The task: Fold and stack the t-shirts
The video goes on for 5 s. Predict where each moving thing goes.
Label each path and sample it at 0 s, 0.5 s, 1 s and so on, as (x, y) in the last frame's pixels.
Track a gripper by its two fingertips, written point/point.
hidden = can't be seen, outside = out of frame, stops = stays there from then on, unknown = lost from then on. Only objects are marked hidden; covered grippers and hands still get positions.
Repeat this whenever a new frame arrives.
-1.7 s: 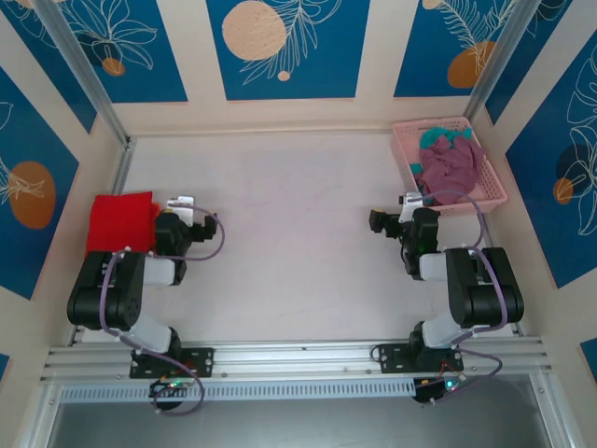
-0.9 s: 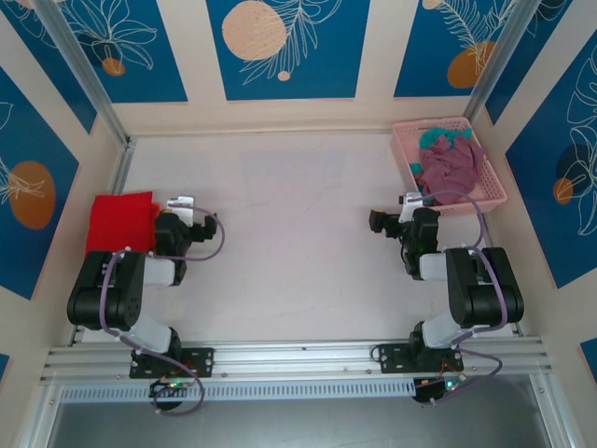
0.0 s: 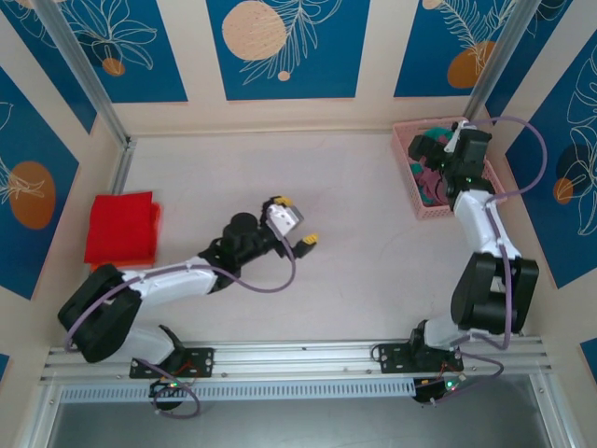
mauve t-shirt: (450, 170) (449, 171) (445, 166) (428, 136) (395, 117) (332, 134) (297, 166) (308, 177) (302, 187) (296, 196) (291, 202)
robot's left gripper: (293, 204)/(315, 233) (327, 223)/(344, 255) (327, 223)/(344, 254) (326, 221)/(344, 252) (320, 216)/(340, 246) (283, 217)/(309, 244) (247, 217)/(279, 237) (262, 192)/(291, 206) (289, 189)/(289, 189) (263, 183)/(263, 183) (255, 195)/(255, 195)
robot's right gripper: (418, 143)/(448, 155) (422, 166)/(442, 176) (433, 150)/(434, 151) (434, 85)/(435, 85) (432, 20)/(433, 20) (330, 68)/(330, 68) (303, 117)/(304, 117) (309, 130)/(310, 130) (320, 127)/(324, 127) (296, 124)/(318, 126) (322, 209)/(341, 214)

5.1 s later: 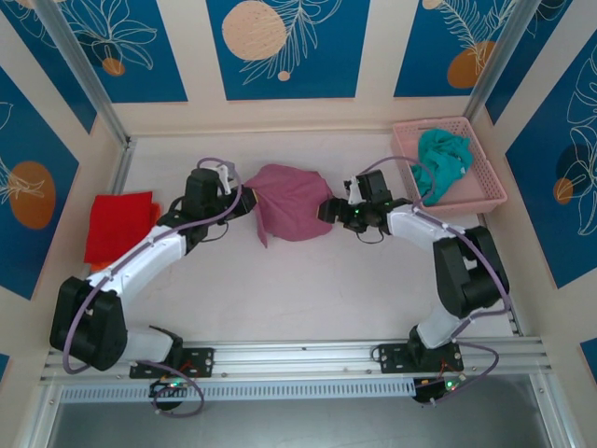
mauve t-shirt: (290, 203) (293, 187) (285, 163) (266, 148) (256, 157) (273, 193) (302, 231) (302, 231) (303, 231) (302, 229) (297, 223)
robot's left gripper: (254, 195)/(254, 195) (251, 192)/(251, 192) (220, 102)/(220, 102) (196, 99)/(196, 99) (176, 81)/(176, 81) (262, 227)/(263, 227) (242, 237)/(270, 226) (214, 221)/(233, 209) (226, 213)/(235, 207) (219, 218)/(219, 218) (191, 286)/(203, 270)
robot's right gripper: (320, 215)/(339, 221) (326, 200)/(327, 200) (346, 86)/(346, 86) (331, 59)/(332, 59) (328, 41)/(328, 41) (343, 158)/(352, 162) (343, 197)/(366, 204) (314, 249)/(333, 251) (334, 250)/(352, 256) (343, 229)/(358, 236) (334, 202)/(349, 210)

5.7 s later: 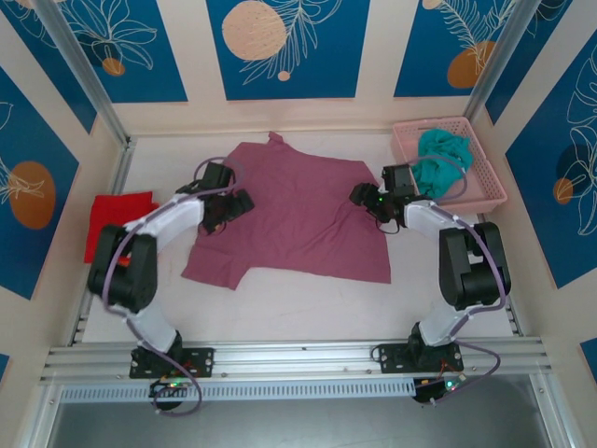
mauve t-shirt: (290, 216) (284, 218) (281, 219) (281, 219) (281, 219) (281, 219) (281, 219) (280, 221) stops
robot's left gripper: (219, 222)/(246, 207) (222, 222)/(245, 206) (207, 229)/(232, 210) (176, 277)/(199, 254) (179, 299)/(190, 284) (179, 297)/(190, 283) (185, 285)/(192, 277) (187, 285)/(187, 285) (185, 290)/(185, 290) (185, 290)/(185, 290) (180, 293)/(180, 293)
robot's right gripper: (354, 196)/(370, 207) (357, 202)/(373, 213) (348, 184)/(365, 193) (355, 216)/(373, 226) (362, 260)/(381, 271) (360, 259)/(378, 270) (359, 258)/(378, 270) (372, 262)/(385, 273) (368, 272)/(381, 282) (368, 279)/(374, 284) (378, 280)/(378, 280)

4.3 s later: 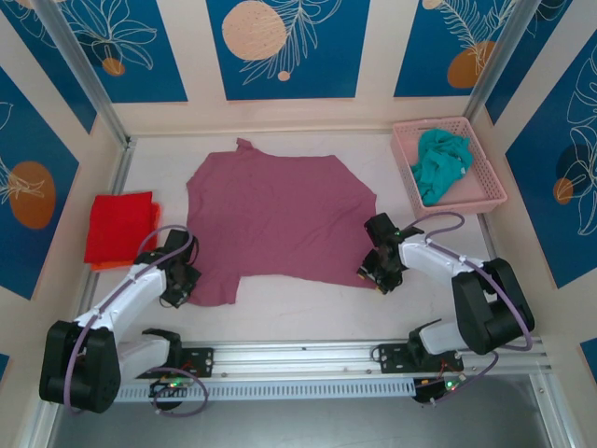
mauve t-shirt: (279, 222) (278, 223) (276, 223) (275, 222) (275, 216) (274, 211) (277, 218) (281, 225) (283, 224) (284, 224) (286, 186)
robot's left gripper: (185, 290)/(185, 290) (184, 290)/(184, 290) (176, 288)/(176, 288) (180, 247)/(180, 247) (187, 223)/(187, 223) (181, 200)/(181, 200) (180, 239)/(180, 239) (190, 272)/(190, 272) (190, 269)/(190, 269) (183, 276)/(183, 276) (200, 171)/(200, 171)
robot's right gripper: (365, 277)/(377, 286) (373, 280)/(373, 280) (383, 278)/(383, 279) (378, 246)/(379, 247) (378, 231)/(378, 231) (381, 218)/(381, 219) (385, 244)/(385, 245) (396, 263)/(396, 264) (395, 259)/(396, 259) (400, 271)/(401, 271) (387, 166)/(387, 167)

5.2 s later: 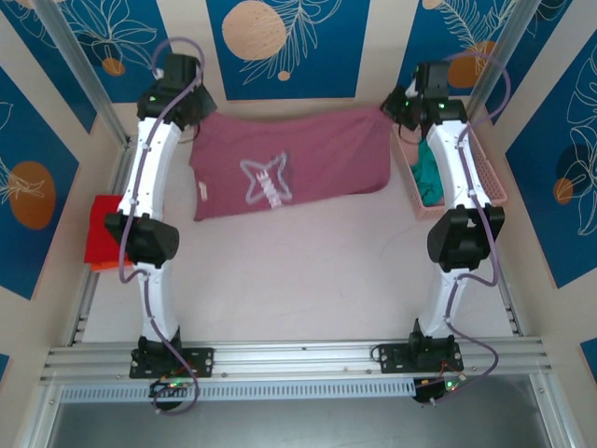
mauve t-shirt: (287, 161) (283, 111) (278, 194) (280, 220) (280, 223) (279, 213) (279, 211) stops
robot's left gripper: (199, 109)/(199, 109) (143, 78)/(143, 78) (179, 251)/(179, 251) (181, 270)/(181, 270) (181, 282)/(181, 282) (181, 245)/(181, 245) (183, 225)/(183, 225) (187, 215)/(187, 215) (191, 211)/(191, 211) (194, 207)/(194, 207) (191, 214)/(192, 213)
robot's right gripper: (387, 106)/(387, 107) (411, 65)/(412, 66) (381, 239)/(381, 239) (387, 269)/(388, 270) (388, 276)/(389, 277) (385, 243)/(386, 244) (381, 230)/(382, 231) (379, 222)/(380, 223) stops

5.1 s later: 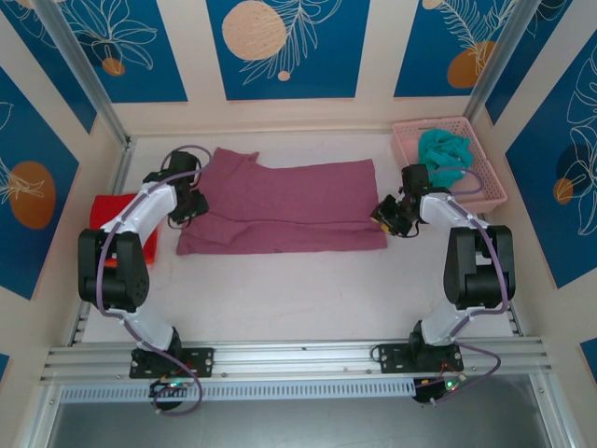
mauve t-shirt: (280, 207) (280, 207) (280, 209) (281, 218) (281, 223) (281, 232) (283, 247) stops
robot's left gripper: (187, 216)/(198, 211) (187, 228)/(206, 215) (193, 252)/(206, 242) (186, 269)/(202, 256) (193, 241)/(219, 223) (194, 260)/(219, 241) (191, 274)/(217, 254) (197, 205)/(212, 194) (199, 203)/(211, 196) (198, 202)/(206, 197) (203, 199)/(203, 199)
robot's right gripper: (374, 219)/(382, 226) (358, 212)/(374, 222) (356, 235)/(369, 245) (363, 247)/(378, 258) (354, 208)/(371, 220) (362, 234)/(378, 246) (371, 247)/(386, 260) (357, 222)/(373, 232) (359, 227)/(376, 237) (360, 233)/(377, 244) (362, 228)/(378, 239)

